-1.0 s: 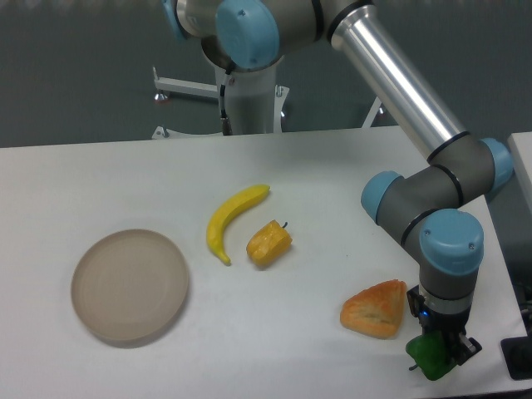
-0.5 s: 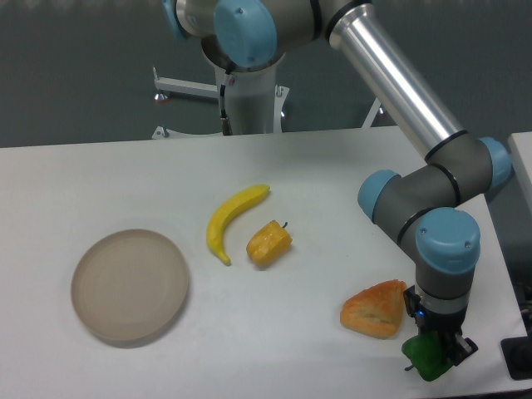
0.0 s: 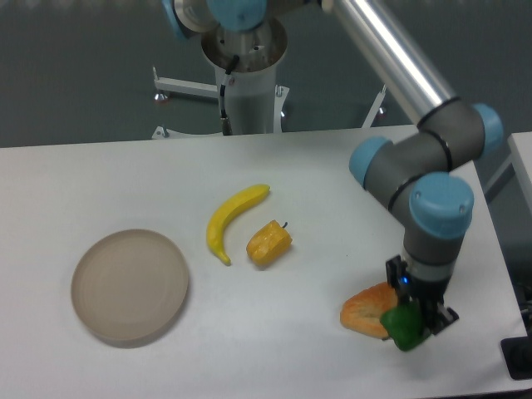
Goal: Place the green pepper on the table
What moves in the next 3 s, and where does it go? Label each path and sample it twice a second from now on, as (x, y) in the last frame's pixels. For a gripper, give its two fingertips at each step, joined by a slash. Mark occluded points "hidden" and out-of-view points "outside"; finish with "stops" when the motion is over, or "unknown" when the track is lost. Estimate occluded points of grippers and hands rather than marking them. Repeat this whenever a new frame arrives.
green pepper: (404, 326) (391, 264) (374, 223) (351, 206) (348, 207) stops
gripper: (419, 328)/(407, 315) (407, 259)/(396, 247) (385, 216)/(375, 206) (362, 206)/(351, 197) (360, 207)/(348, 198) (358, 211)/(346, 201) (370, 216)/(342, 195)

